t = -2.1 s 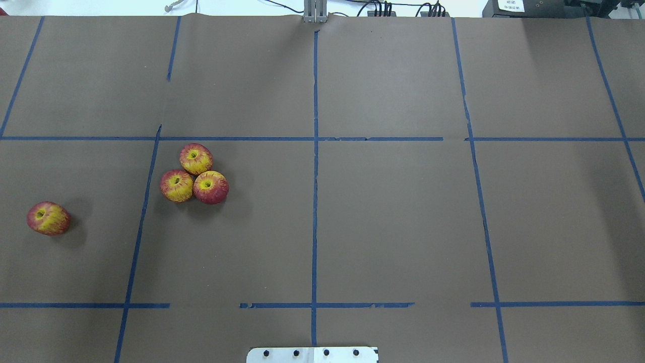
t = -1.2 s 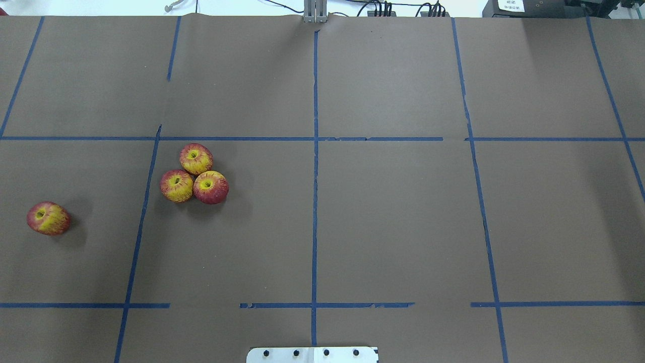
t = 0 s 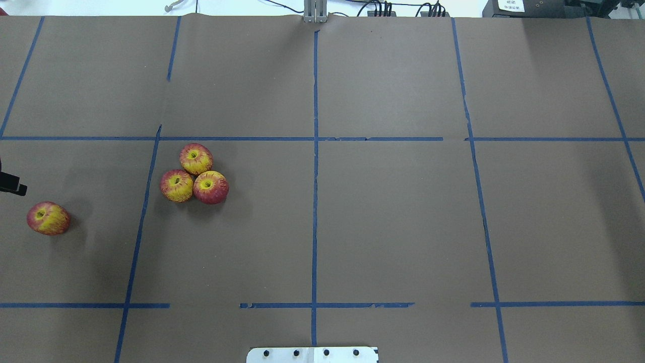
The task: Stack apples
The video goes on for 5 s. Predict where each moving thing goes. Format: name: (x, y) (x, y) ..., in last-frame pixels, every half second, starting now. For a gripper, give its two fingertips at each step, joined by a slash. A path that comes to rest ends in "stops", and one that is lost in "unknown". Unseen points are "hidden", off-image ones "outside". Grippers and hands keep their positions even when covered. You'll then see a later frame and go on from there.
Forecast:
red-yellow apple: (48, 219) (48, 219) (48, 219) (48, 219) (55, 213) (92, 190) (158, 170) (185, 176) (189, 177) (187, 173) (185, 168)
robot's left gripper: outside/(23, 192) (9, 204)/(48, 203) (25, 215)/(63, 214) (31, 217)/(69, 216) (38, 218)/(68, 217) (85, 185)/(117, 182) (150, 170)/(182, 165) (174, 180)/(205, 176) (176, 176)/(207, 173) (173, 170)/(203, 166) (173, 169)/(203, 166)

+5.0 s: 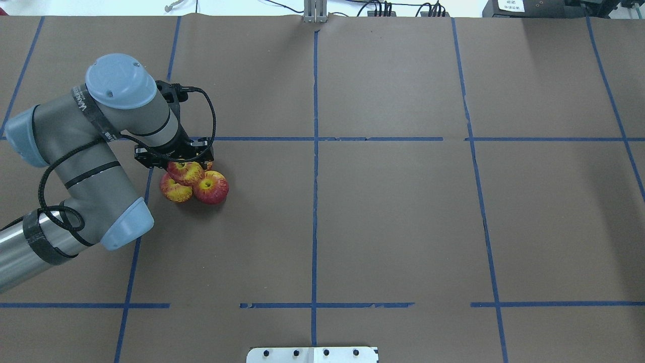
robot's left gripper: (173, 169)/(203, 166) (173, 168)/(205, 165) (167, 165)/(207, 161) (126, 138)/(170, 132) (29, 131)/(77, 133) outside outside outside outside stops

